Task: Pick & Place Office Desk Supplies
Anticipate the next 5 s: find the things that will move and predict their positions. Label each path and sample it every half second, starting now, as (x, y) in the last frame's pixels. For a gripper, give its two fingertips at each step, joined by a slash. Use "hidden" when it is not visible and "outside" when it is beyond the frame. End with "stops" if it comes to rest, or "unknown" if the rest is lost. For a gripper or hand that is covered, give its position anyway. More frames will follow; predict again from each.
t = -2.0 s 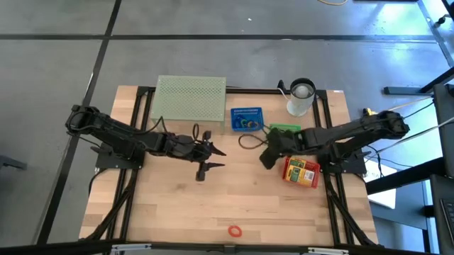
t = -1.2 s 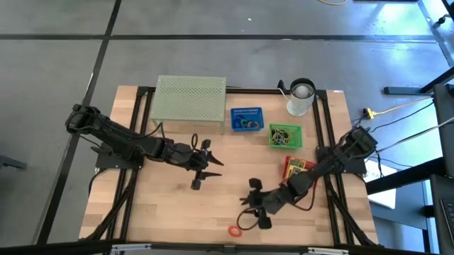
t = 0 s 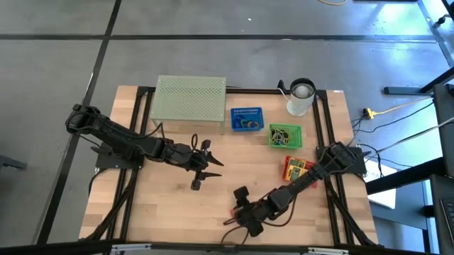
red hair tie: (236, 215) hidden hidden (229, 186) (231, 169) (234, 136) hidden (247, 118) stops
robot's left gripper: (223, 166)/(222, 175) (223, 166)/(222, 175) (223, 166)/(222, 175) (224, 166)/(222, 175) (224, 166)/(222, 175) (224, 166)/(222, 175) (224, 166)/(222, 175) (225, 162)/(224, 171) (224, 143)/(226, 152) (231, 136)/(232, 145) (227, 145)/(227, 153)
robot's right gripper: (237, 214)/(234, 206) (235, 207)/(234, 201) (233, 201)/(233, 200) (229, 187)/(229, 186) (231, 171)/(231, 170) (237, 136)/(237, 135) (250, 115)/(250, 114) (250, 112)/(253, 110) (248, 112)/(254, 105) (252, 123)/(256, 116) (258, 134)/(261, 127)

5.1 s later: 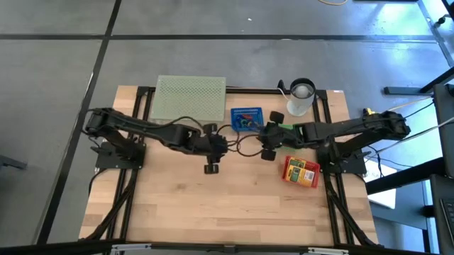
red hair tie: (247, 118) (247, 118) hidden hidden (239, 150) (236, 156) (234, 160) (235, 161) (235, 161) (234, 160) (232, 156)
blue plastic basket: (247, 119) (247, 119) (247, 119) (248, 122) (243, 142) (237, 159) (236, 163) (236, 164) (236, 163) (236, 162) (234, 157)
robot's left gripper: (224, 146)/(224, 154) (205, 154)/(206, 163) (202, 158)/(203, 167) (202, 157)/(203, 166) (199, 154)/(200, 163) (199, 154)/(200, 163) (199, 152)/(201, 161) (207, 157)/(206, 166) (222, 167)/(217, 175) (222, 168)/(219, 172) (221, 169)/(221, 169)
robot's right gripper: (257, 137)/(259, 129) (252, 131)/(253, 124) (251, 133)/(251, 126) (251, 131)/(251, 130) (253, 150)/(252, 150) (251, 169)/(250, 169) (249, 172)/(246, 169) (248, 173)/(245, 167) (246, 159)/(247, 152) stops

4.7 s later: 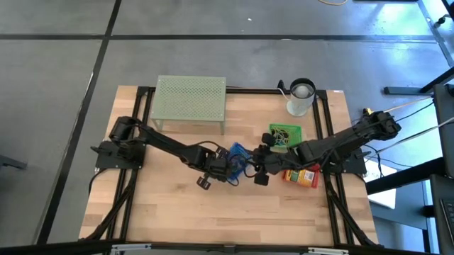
red hair tie: (234, 160) (231, 153) (205, 120) (181, 100) hidden hidden hidden hidden hidden hidden hidden
blue plastic basket: (236, 161) (233, 154) (207, 122) (176, 100) (165, 95) (163, 95) (163, 99) (161, 97) stops
robot's left gripper: (221, 169)/(220, 170) (222, 169)/(221, 169) (202, 135)/(202, 135) (167, 118)/(167, 118) (161, 112)/(161, 112) (160, 111)/(160, 111) (157, 114)/(157, 115) (153, 109)/(154, 111) (155, 105)/(156, 110) (157, 99)/(160, 106) (161, 101)/(162, 109)
robot's right gripper: (247, 162)/(248, 154) (248, 164)/(249, 157) (248, 164)/(250, 157) (248, 164)/(250, 156) (248, 164)/(250, 156) (248, 164)/(250, 157) (248, 164)/(250, 157) (248, 164)/(250, 157) (248, 164)/(250, 157) (248, 158)/(251, 151) (261, 148)/(267, 141)

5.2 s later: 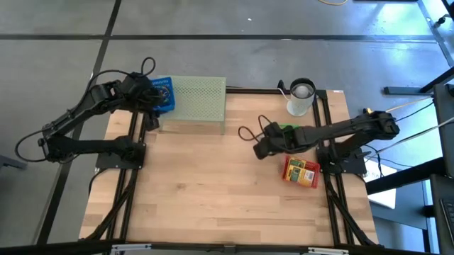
green plastic basket: (285, 136) (285, 136) (285, 136) (272, 138) (251, 142) (235, 154) (216, 164) stops
robot's left gripper: (166, 104)/(167, 112) (174, 109)/(174, 117) (176, 116)/(176, 124) (177, 118)/(176, 126) (182, 120)/(181, 128) (192, 124)/(191, 132) (198, 139)/(196, 147) (197, 149)/(195, 157) (196, 150)/(195, 160) (204, 175)/(203, 184) (211, 184)/(209, 193)
robot's right gripper: (261, 144)/(270, 138) (262, 138)/(272, 135) (265, 139)/(271, 137) (268, 139)/(268, 139) (244, 156)/(244, 155) (230, 169)/(231, 168) (216, 181)/(216, 180) (216, 186)/(217, 179) (230, 192)/(229, 181) (241, 193)/(240, 183) (248, 192)/(247, 183)

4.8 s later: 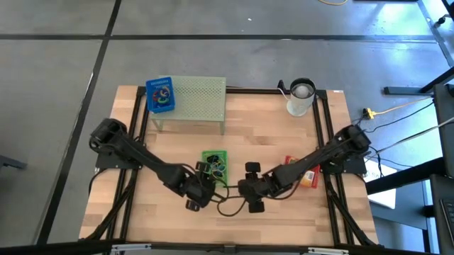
green plastic basket: (214, 167) (214, 167) (217, 170) (216, 167) (208, 150) (198, 118) (191, 105) (190, 103) stops
robot's left gripper: (209, 183)/(207, 191) (212, 183)/(211, 190) (211, 187)/(211, 188) (209, 190)/(209, 190) (200, 169)/(200, 169) (191, 135)/(191, 135) (185, 121)/(185, 121) (184, 117)/(184, 117) (183, 113)/(183, 114) stops
robot's right gripper: (243, 193)/(243, 184) (252, 187)/(251, 178) (250, 175)/(252, 166) (250, 176)/(253, 167) (250, 175)/(252, 166) (251, 179)/(252, 170) (246, 184)/(246, 174) stops

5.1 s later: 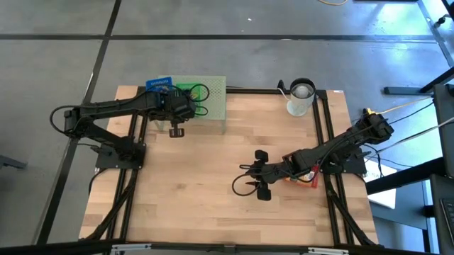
red basket with yellow box: (302, 172) (302, 172) (302, 172) (302, 172) (302, 172) (302, 172) (302, 172) (302, 172) (294, 168) (276, 158) (265, 152)
robot's left gripper: (183, 113)/(184, 115) (183, 111)/(183, 112) (183, 109)/(183, 115) (184, 106)/(185, 113) (188, 109)/(190, 116) (196, 123)/(197, 130) (197, 129)/(198, 136) (196, 130)/(197, 137) (195, 133)/(195, 139) (195, 133)/(195, 139) (202, 133)/(202, 139)
robot's right gripper: (246, 183)/(246, 174) (246, 183)/(246, 174) (246, 183)/(246, 174) (246, 183)/(246, 174) (241, 184)/(242, 175) (240, 175)/(241, 166) (260, 168)/(265, 163) (281, 168)/(289, 166) (280, 169)/(288, 167) (281, 169)/(282, 169) (244, 160)/(244, 160)

